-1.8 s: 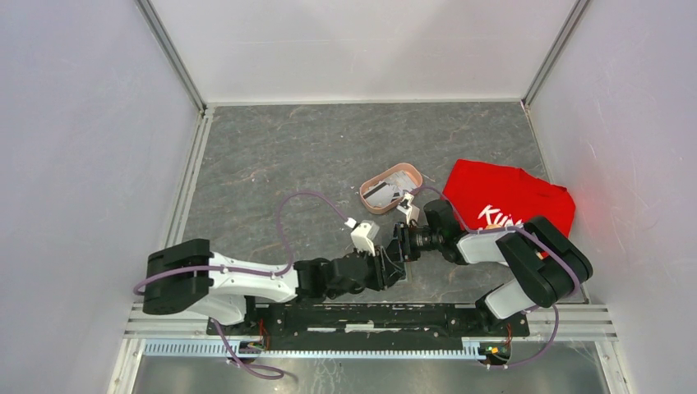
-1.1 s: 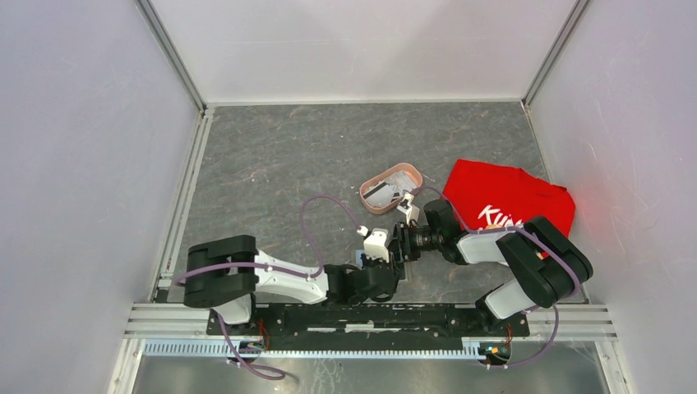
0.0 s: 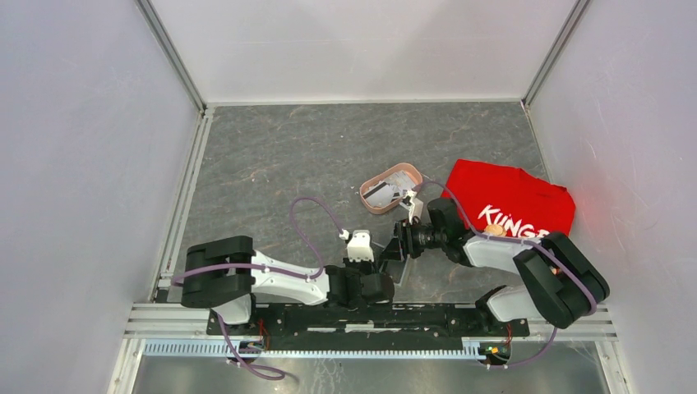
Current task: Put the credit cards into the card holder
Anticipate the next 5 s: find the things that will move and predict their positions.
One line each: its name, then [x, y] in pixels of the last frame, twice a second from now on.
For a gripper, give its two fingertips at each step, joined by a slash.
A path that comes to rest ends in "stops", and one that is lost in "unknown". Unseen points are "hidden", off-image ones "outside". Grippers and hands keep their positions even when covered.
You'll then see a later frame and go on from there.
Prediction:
robot's left gripper: [373, 268]/[376, 268] [358, 260]/[377, 262] [346, 246]/[366, 251] [354, 250]/[370, 255] [352, 252]/[363, 254] [343, 256]/[352, 256] [342, 255]/[352, 255] [344, 255]/[354, 254] [339, 249]/[354, 249] [341, 245]/[354, 247] [352, 236]/[370, 238]
robot's right gripper: [379, 257]/[388, 253] [386, 251]/[389, 247] [387, 247]/[387, 247] [386, 256]/[386, 256] [379, 249]/[379, 249] [375, 246]/[375, 246] [372, 254]/[375, 245] [367, 255]/[372, 248] [373, 249]/[374, 237] [397, 265]/[389, 243] [417, 256]/[414, 232]

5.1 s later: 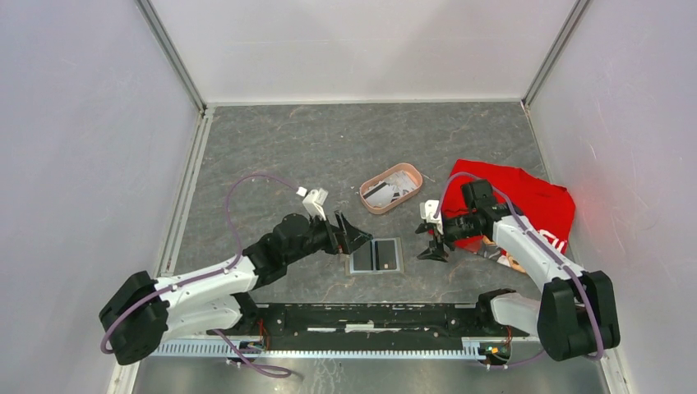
robot's left gripper: [352, 234]/[371, 235] [352, 236]/[369, 235] [349, 239]/[363, 238] [349, 243]/[363, 242] [350, 245]/[364, 244] [354, 246]/[365, 245] [360, 244]/[370, 243] [371, 242]/[380, 241] [377, 243]/[385, 241] [382, 248]/[389, 246] [385, 248]/[393, 247]
robot's right gripper: [416, 256]/[414, 232] [411, 244]/[412, 224] [404, 247]/[405, 228] [403, 252]/[404, 234] [403, 254]/[403, 235] [403, 255]/[403, 236] [403, 256]/[403, 238] [403, 255]/[403, 236] [402, 252]/[403, 242] [399, 248]/[399, 248] [406, 240]/[406, 240]

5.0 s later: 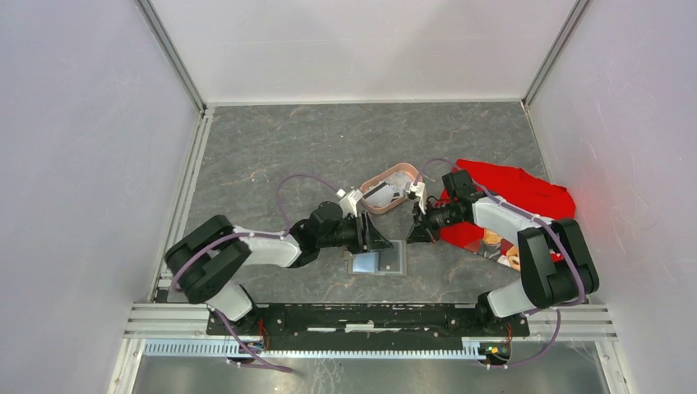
robot's left gripper: [385, 247]/[392, 246] [354, 199]/[375, 209] [333, 216]/[356, 220] [342, 214]/[361, 211] [350, 214]/[368, 210] [355, 215]/[371, 211] [357, 214]/[373, 209] [358, 213]/[374, 208] [362, 211]/[376, 206] stops
robot's right gripper: [406, 240]/[406, 240] [408, 209]/[409, 203] [388, 183]/[393, 175] [382, 185]/[388, 180] [381, 186]/[388, 181] [379, 188]/[386, 183] [378, 188]/[385, 183] [387, 189]/[395, 183] [386, 191]/[393, 185] [387, 188]/[394, 182] [382, 194]/[388, 188]

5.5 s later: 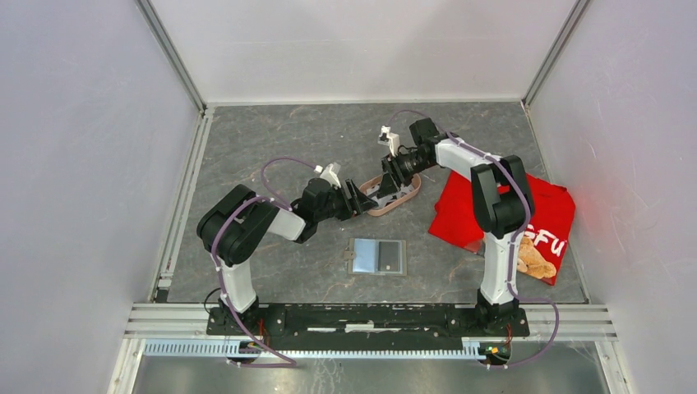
white card with black stripe: [379, 197] [379, 197] [378, 196] [378, 196] [378, 196] [376, 197] [376, 195] [381, 182] [384, 185] [382, 208] [380, 223]
robot's left gripper: [364, 208]/[377, 204] [364, 208]/[376, 203] [364, 208]/[376, 203] [363, 208]/[374, 204] [363, 208]/[374, 203] [361, 206]/[372, 201] [354, 198]/[365, 193] [334, 185]/[348, 186] [320, 195]/[337, 207] [326, 202]/[338, 227] [345, 211]/[353, 245]
robot's right gripper: [378, 195]/[383, 190] [380, 189]/[386, 184] [378, 192]/[383, 187] [378, 192]/[383, 187] [373, 198]/[376, 195] [375, 199]/[376, 198] [380, 194]/[380, 194] [388, 177]/[388, 177] [394, 179]/[394, 179] [393, 205]/[393, 205] [392, 215]/[392, 215]

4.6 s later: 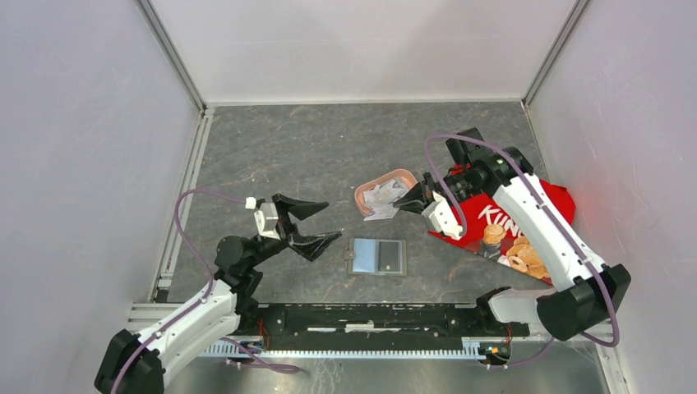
white card with black stripe: [381, 212] [380, 225] [382, 230] [383, 229] [384, 227] [385, 223] [374, 203] [349, 172] [360, 213] [351, 263] [360, 258]
robot's left gripper: [329, 204]/[340, 230] [347, 214]/[355, 247] [366, 225]/[371, 249] [368, 217]/[374, 234] [376, 223]/[381, 240] [389, 218]/[393, 234] [376, 209]/[376, 209] [357, 161]/[357, 161] [373, 219]/[373, 219] [357, 265]/[357, 265] [373, 239]/[373, 239]
robot's right gripper: [393, 206]/[393, 206] [393, 217]/[393, 217] [396, 221]/[396, 221] [396, 221]/[396, 221] [396, 221]/[396, 221] [396, 222]/[396, 222] [404, 224]/[395, 194] [404, 216]/[402, 189] [407, 220]/[406, 195] [408, 225]/[405, 199] [408, 229]/[406, 203]

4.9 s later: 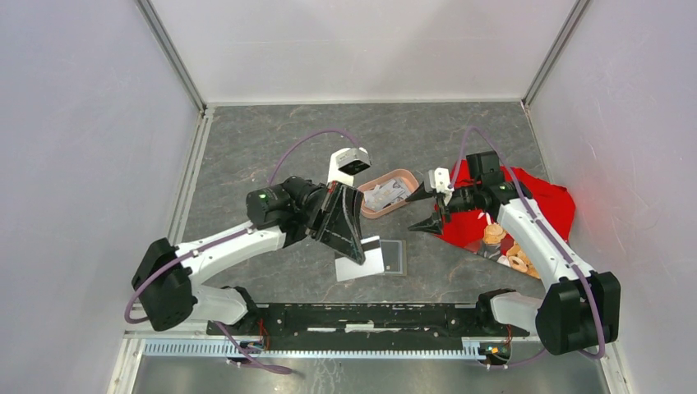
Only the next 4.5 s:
white card with black stripe: [359, 259] [361, 254] [361, 249] [361, 244] [365, 246] [368, 248] stops
robot's left gripper: [367, 257]/[367, 257] [373, 219]/[373, 219] [357, 253]/[357, 253] [363, 241]/[363, 241] [366, 242]/[366, 242] [373, 245]/[373, 245] stops
robot's right gripper: [408, 227]/[405, 200] [409, 226]/[410, 202] [405, 258]/[403, 243] [398, 256]/[398, 256] stops

